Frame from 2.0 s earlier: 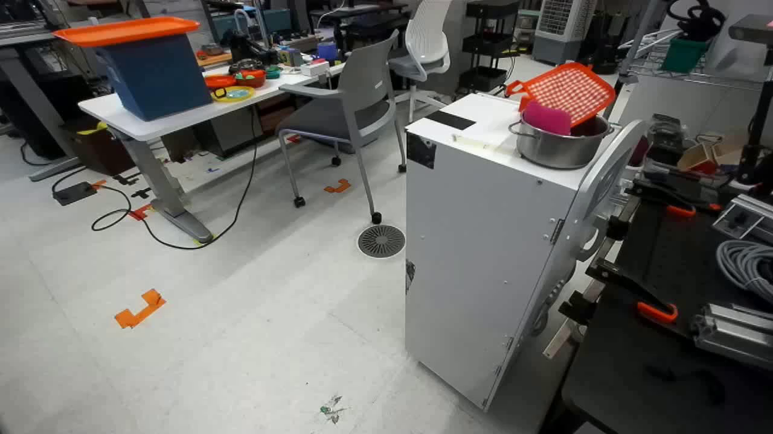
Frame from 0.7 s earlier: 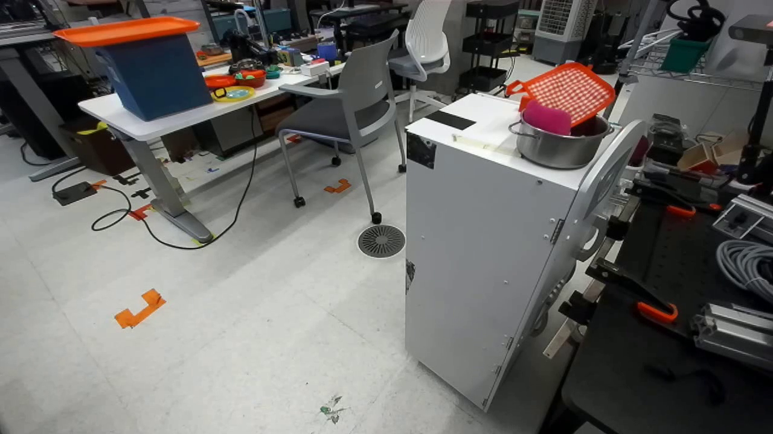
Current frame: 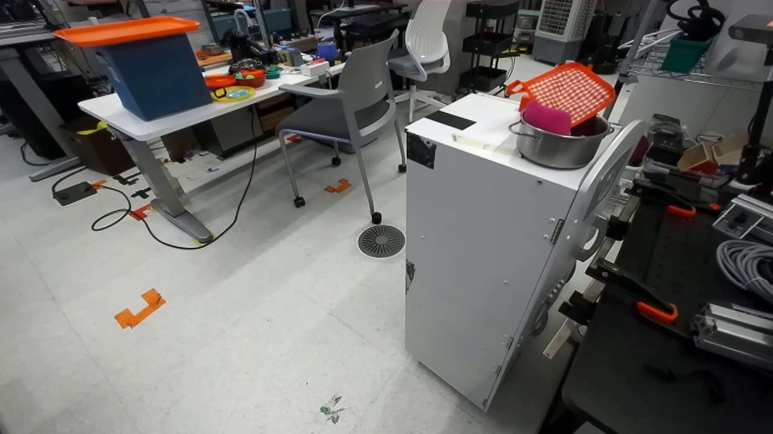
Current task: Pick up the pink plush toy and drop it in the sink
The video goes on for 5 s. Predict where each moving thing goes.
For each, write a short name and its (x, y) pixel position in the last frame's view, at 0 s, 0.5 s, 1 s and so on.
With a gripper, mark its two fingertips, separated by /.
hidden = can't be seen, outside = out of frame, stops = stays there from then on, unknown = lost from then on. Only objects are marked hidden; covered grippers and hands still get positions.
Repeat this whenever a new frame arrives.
gripper: outside outside outside/(661, 2) (643, 9)/(638, 25) (617, 16)/(618, 31) outside outside outside outside outside/(665, 1) (619, 12)/(622, 27)

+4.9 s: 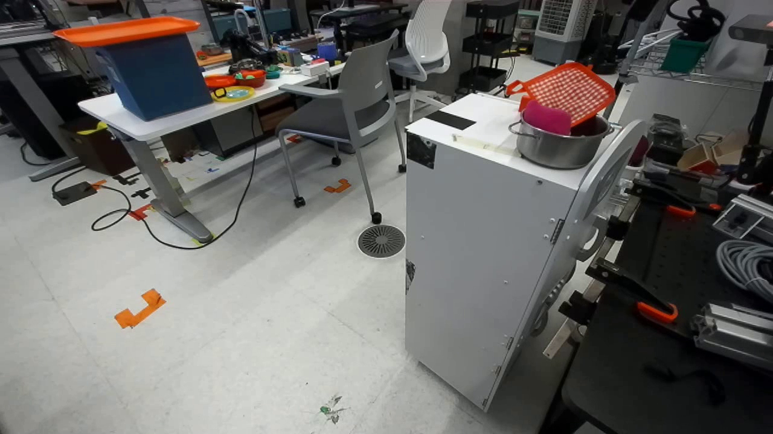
gripper: (629, 4)/(634, 18) (599, 26)/(601, 42) (586, 48)/(597, 63) (584, 62)/(601, 79) (583, 65)/(602, 83) (584, 73)/(600, 91) (569, 94)/(580, 113) (553, 92)/(564, 110) (552, 102)/(564, 121) (553, 105)/(564, 124) (553, 97)/(562, 113)

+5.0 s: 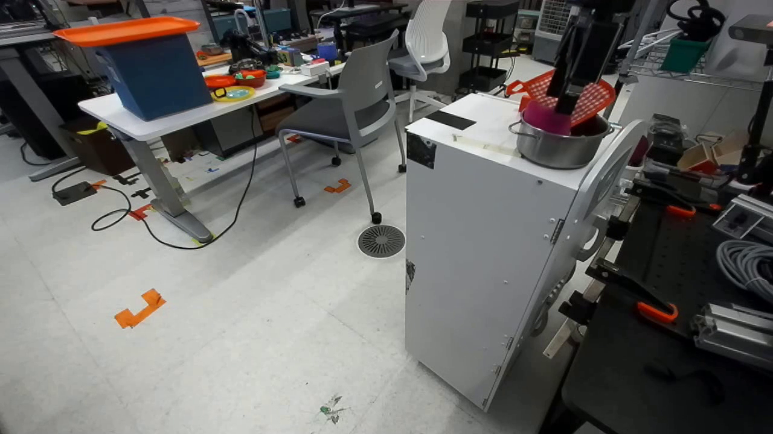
pink plush toy with green leaves: (556, 125) (556, 125) (556, 125) (556, 125) (556, 121) (565, 89) (584, 45) (605, 24) (628, 21) (644, 24) (635, 22)
gripper: (553, 97)/(562, 113) (552, 102)/(560, 118) (552, 114)/(556, 122) (553, 119)/(553, 120) (552, 113)/(553, 114) (563, 75)/(563, 76) (584, 28)/(584, 29) (610, 0)/(608, 1) outside (654, 10)/(652, 10) (640, 9)/(637, 9)

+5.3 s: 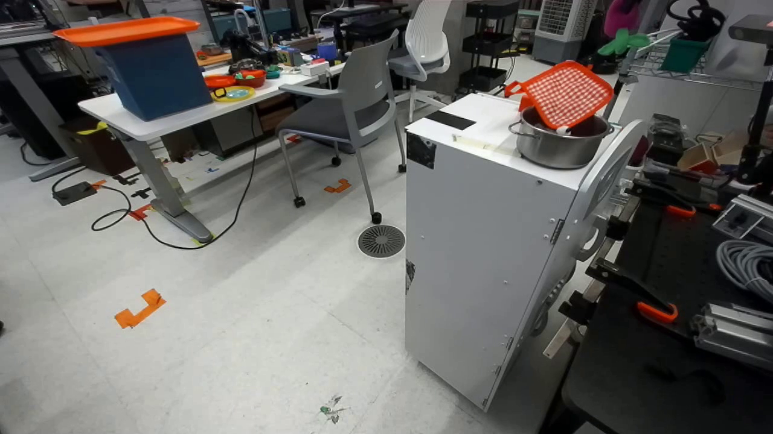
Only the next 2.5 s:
gripper: (629, 11)/(626, 12) (628, 21)/(605, 25) (631, 16)/(595, 22) (623, 20)/(587, 27) (608, 24)/(579, 34) (605, 21)/(584, 33)

